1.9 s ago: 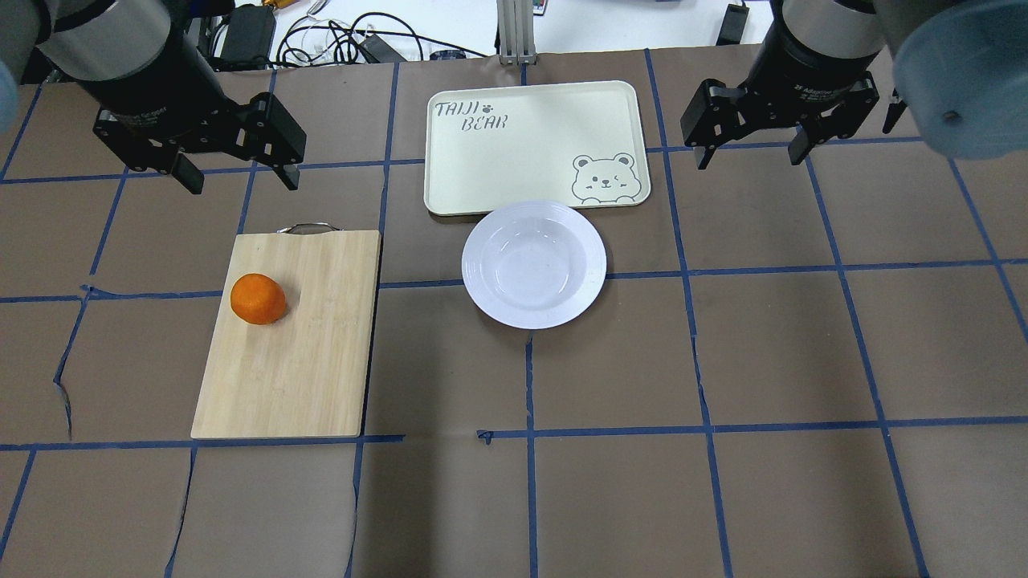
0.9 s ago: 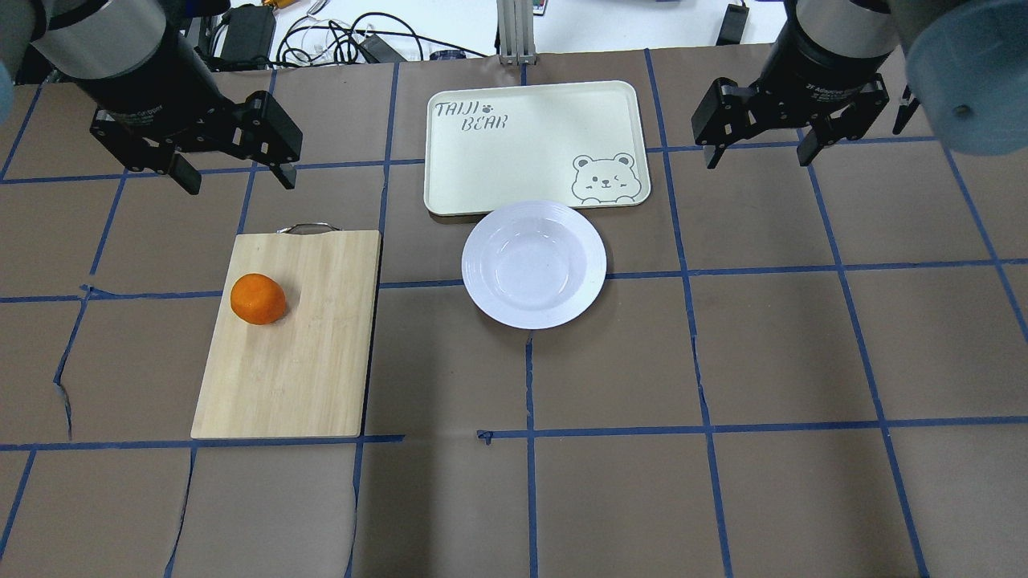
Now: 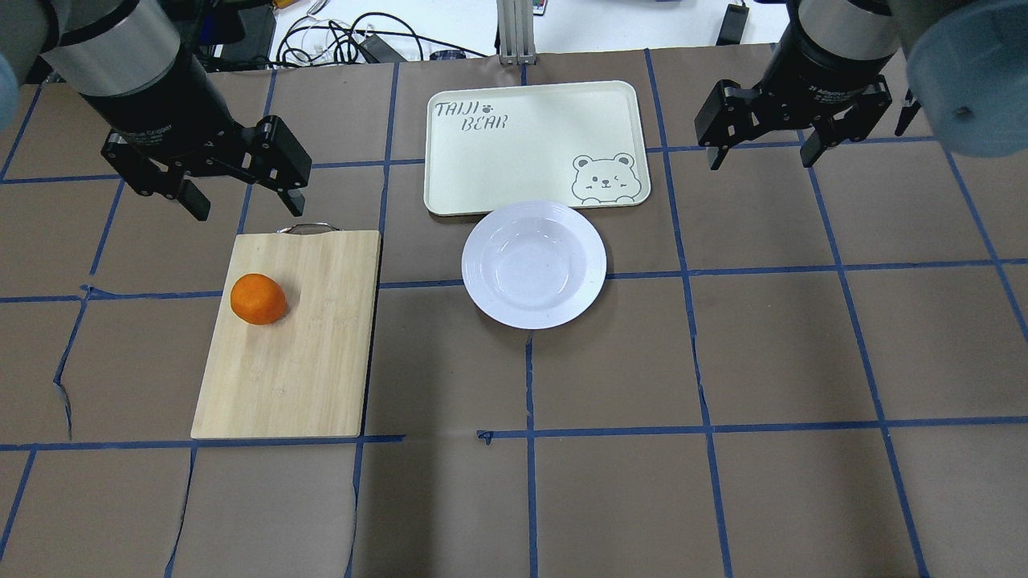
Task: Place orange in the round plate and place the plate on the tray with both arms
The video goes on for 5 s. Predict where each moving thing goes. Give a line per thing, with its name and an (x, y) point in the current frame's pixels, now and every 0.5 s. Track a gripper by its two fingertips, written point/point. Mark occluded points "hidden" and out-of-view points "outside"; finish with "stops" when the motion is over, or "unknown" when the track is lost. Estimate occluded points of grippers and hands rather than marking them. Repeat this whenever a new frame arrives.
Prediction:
orange: (259, 299) (259, 299) (259, 299) (259, 299) (269, 285) (283, 266) (303, 249) (412, 245) (493, 248) (528, 260) (532, 262)
robot's left gripper: (209, 215)/(297, 209) (207, 191)/(294, 186) (215, 228)/(294, 224) (223, 276)/(287, 276) (225, 292)/(282, 294) (233, 288)/(278, 292) (271, 247)/(317, 247) (374, 241)/(419, 232) (483, 251)/(523, 231) (504, 267)/(547, 246) (474, 224)/(530, 203)

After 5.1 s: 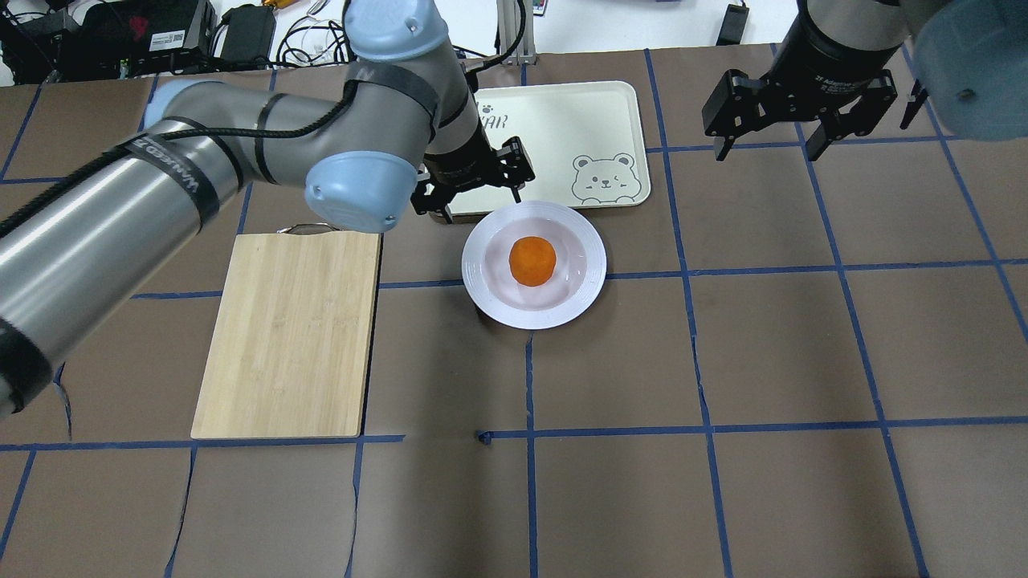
orange: (532, 260) (532, 260) (532, 260) (532, 260) (532, 260) (532, 260) (532, 260) (530, 260) (524, 258) (519, 253) (514, 247)
robot's left gripper: (456, 215)/(516, 195) (378, 209)/(452, 199) (302, 203)/(384, 199) (282, 175)/(366, 173) stops
robot's right gripper: (721, 155)/(805, 156) (713, 151)/(795, 154) (649, 154)/(717, 165) (596, 217)/(648, 227) (579, 236)/(622, 253) (570, 246)/(611, 266) (561, 255)/(600, 280) (556, 262)/(593, 286) (565, 271)/(581, 282) (566, 269)/(574, 275) (568, 252)/(575, 257)

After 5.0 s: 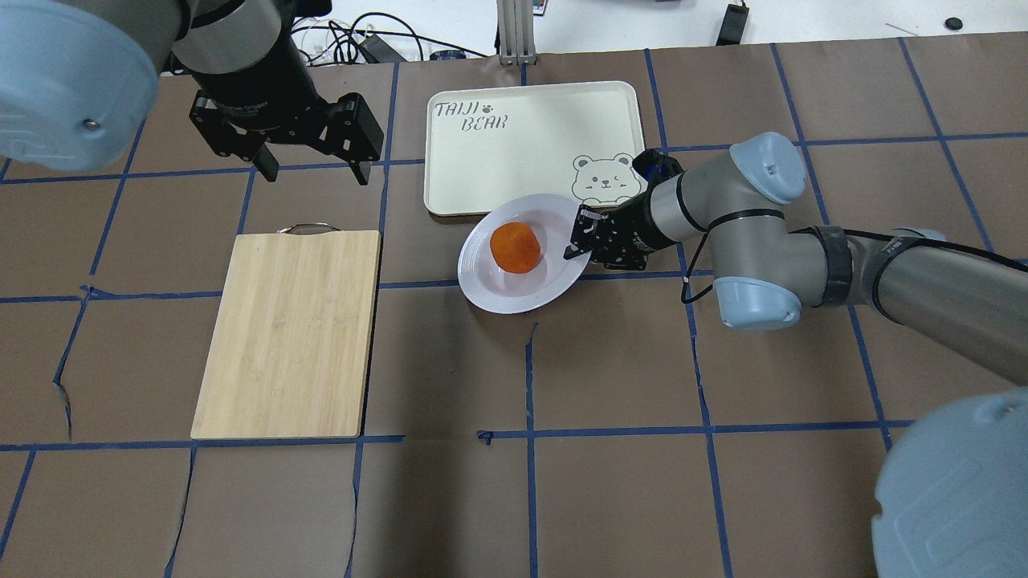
orange: (514, 247) (499, 241) (497, 208) (493, 166) (505, 122) (508, 129) (511, 136) (515, 140) stops
white round plate: (525, 254) (527, 252) (525, 219) (524, 166) (530, 119) (532, 127) (534, 134) stops
robot's right gripper: (568, 252)/(575, 257) (570, 253)/(574, 256) (571, 226)/(576, 230) (572, 143)/(576, 147) (577, 103)/(581, 107) (571, 124)/(574, 128) (571, 138)/(575, 142) (590, 129)/(614, 156) (655, 112)/(700, 138) (709, 109)/(776, 125) (718, 131)/(806, 136)

